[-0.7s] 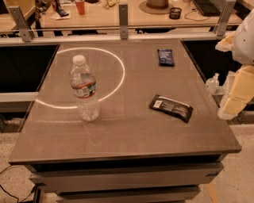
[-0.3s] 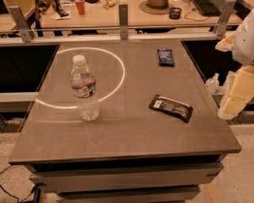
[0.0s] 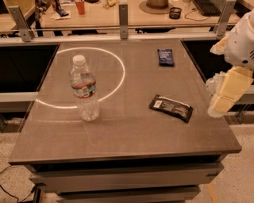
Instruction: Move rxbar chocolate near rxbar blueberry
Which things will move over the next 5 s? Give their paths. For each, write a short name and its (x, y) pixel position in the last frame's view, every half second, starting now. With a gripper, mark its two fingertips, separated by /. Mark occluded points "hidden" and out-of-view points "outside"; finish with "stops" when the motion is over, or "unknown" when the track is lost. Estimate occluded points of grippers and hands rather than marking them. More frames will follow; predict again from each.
black chocolate rxbar: (171, 108) (171, 108) (171, 108) (171, 108) (171, 108) (171, 108) (171, 108) (171, 108) (172, 108) (178, 107) (193, 106)
robot gripper: (214, 115)/(215, 90) (191, 114)/(196, 93) (178, 117)/(185, 97) (170, 120)/(178, 101) (165, 124)/(173, 104) (163, 125)/(171, 105) (163, 125)/(171, 104) (163, 121)/(171, 102) (164, 115)/(170, 101) (171, 110)/(175, 100) (185, 108)/(189, 98)

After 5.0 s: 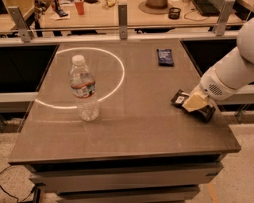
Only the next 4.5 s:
black chocolate rxbar: (193, 106) (198, 99) (203, 93) (203, 85) (198, 76) (195, 67) (190, 60) (185, 57) (180, 58) (177, 60)
robot gripper: (185, 108)/(189, 98) (190, 100)/(196, 92) (195, 92)/(202, 85) (196, 84)/(204, 77) (192, 75)/(199, 68) (189, 66)/(195, 60) (185, 59)/(191, 54) (180, 57)/(186, 52) (175, 58)/(181, 53) (172, 61)/(178, 55)

